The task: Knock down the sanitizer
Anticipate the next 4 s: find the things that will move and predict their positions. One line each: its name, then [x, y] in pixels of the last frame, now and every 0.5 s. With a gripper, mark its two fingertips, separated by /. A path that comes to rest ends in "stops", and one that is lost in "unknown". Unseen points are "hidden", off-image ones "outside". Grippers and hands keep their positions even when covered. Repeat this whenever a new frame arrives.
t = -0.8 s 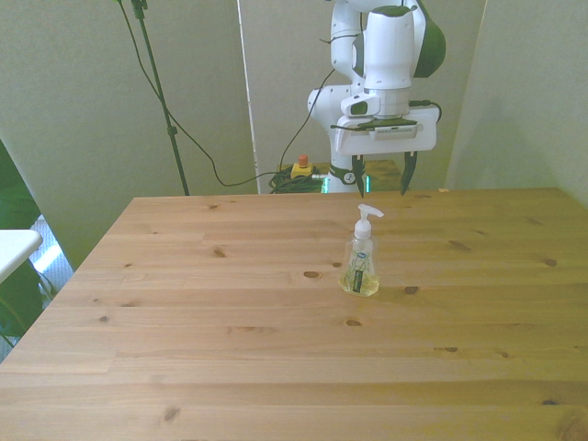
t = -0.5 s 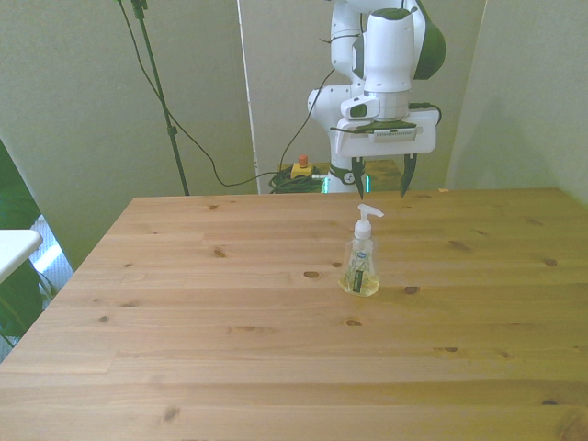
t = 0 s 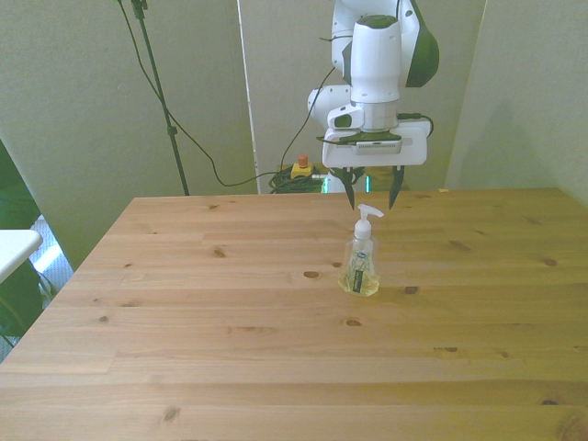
clear sanitizer pump bottle: [361, 256] [361, 256] [361, 256] [361, 256] [357, 281] [351, 312] [346, 337] stops
robot gripper: [354, 210]/[390, 209] [358, 223]/[377, 223] [363, 230]/[370, 230] [365, 244]/[369, 244] [355, 260]/[359, 260] [343, 277]/[346, 277] [334, 287]/[341, 287] [339, 269]/[362, 270] [343, 251]/[384, 253]

